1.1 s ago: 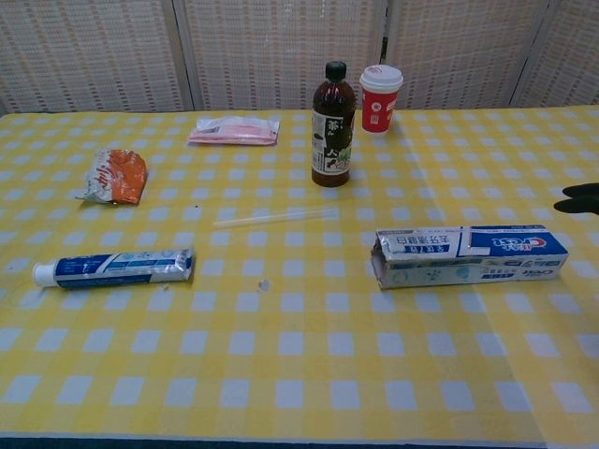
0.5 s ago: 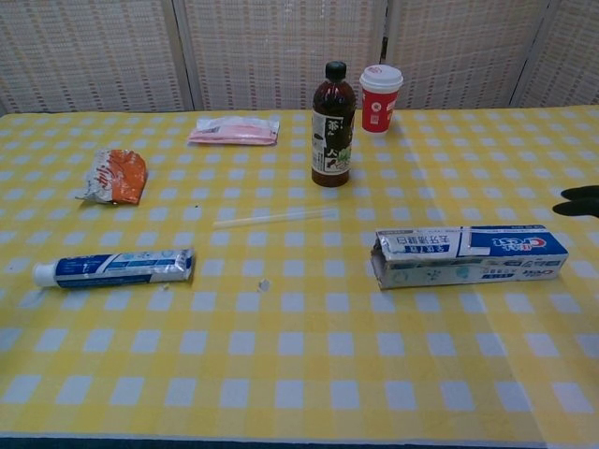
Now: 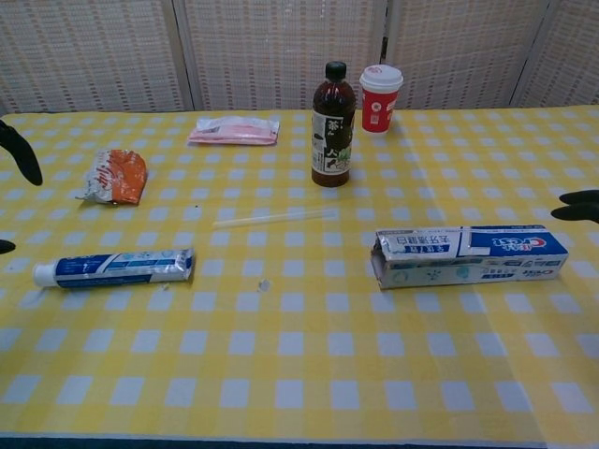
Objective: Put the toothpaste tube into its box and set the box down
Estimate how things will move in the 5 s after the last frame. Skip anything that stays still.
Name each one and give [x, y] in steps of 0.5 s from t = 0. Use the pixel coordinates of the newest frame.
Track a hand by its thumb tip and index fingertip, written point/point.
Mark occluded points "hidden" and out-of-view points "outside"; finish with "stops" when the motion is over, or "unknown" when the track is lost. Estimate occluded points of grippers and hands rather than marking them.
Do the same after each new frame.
blue toothpaste tube: [115, 268] [115, 268] [115, 268] [115, 268] [115, 271] [138, 251] [138, 206] [110, 170] [90, 158] [86, 152] [84, 110]
Crest toothpaste box: [469, 256] [469, 256] [469, 256] [469, 256] [469, 256] [469, 256] [469, 256] [469, 256] [469, 256] [469, 255] [445, 242]
left robot hand: [14, 247]/[39, 183] [95, 250]/[118, 209] [134, 270]/[155, 231] [140, 279]/[159, 243] [147, 280]/[156, 251] [161, 252]/[163, 219] [139, 200]/[122, 147] [101, 160]/[67, 100] [82, 146]/[44, 87] [79, 142]/[41, 81] [69, 80]/[31, 32]
right robot hand: [597, 326]/[551, 213] [597, 329]/[548, 216] [597, 325]/[551, 210] [597, 323]/[553, 209] [597, 324]/[552, 210] [595, 324]/[533, 208] [542, 313]/[477, 210] [480, 300]/[426, 214] [456, 286]/[417, 222] [452, 273]/[429, 227] [430, 256]/[416, 210]

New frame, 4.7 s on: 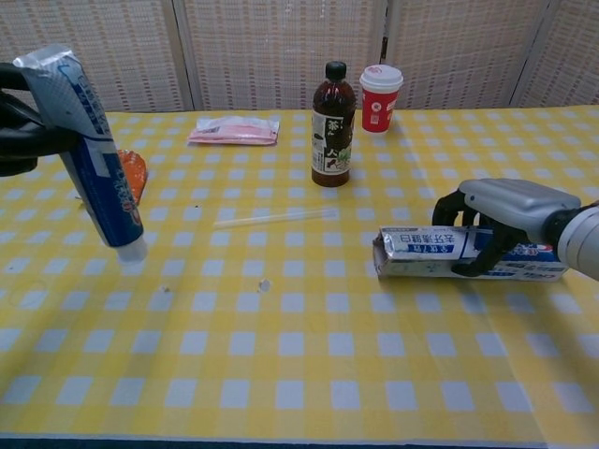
blue toothpaste tube: [85, 150] [83, 84] [112, 23] [148, 14] [155, 11] hidden hidden hidden hidden hidden hidden
Crest toothpaste box: [470, 254] [429, 235] [368, 181] [297, 198] [252, 182] [207, 150] [204, 112] [204, 113] [247, 147] [368, 210] [384, 251]
left robot hand: [79, 139]/[41, 80] [63, 41]/[23, 0] outside outside outside outside outside outside outside outside outside
right robot hand: [452, 268]/[434, 227] [415, 247]/[403, 199] [359, 195]/[369, 137] [288, 210]/[305, 150] [243, 191]/[266, 133] [199, 159]/[228, 103] [193, 117]/[229, 62] [194, 119]/[235, 60] [242, 163]/[264, 92] [360, 227]/[350, 167] [380, 255]/[353, 178]

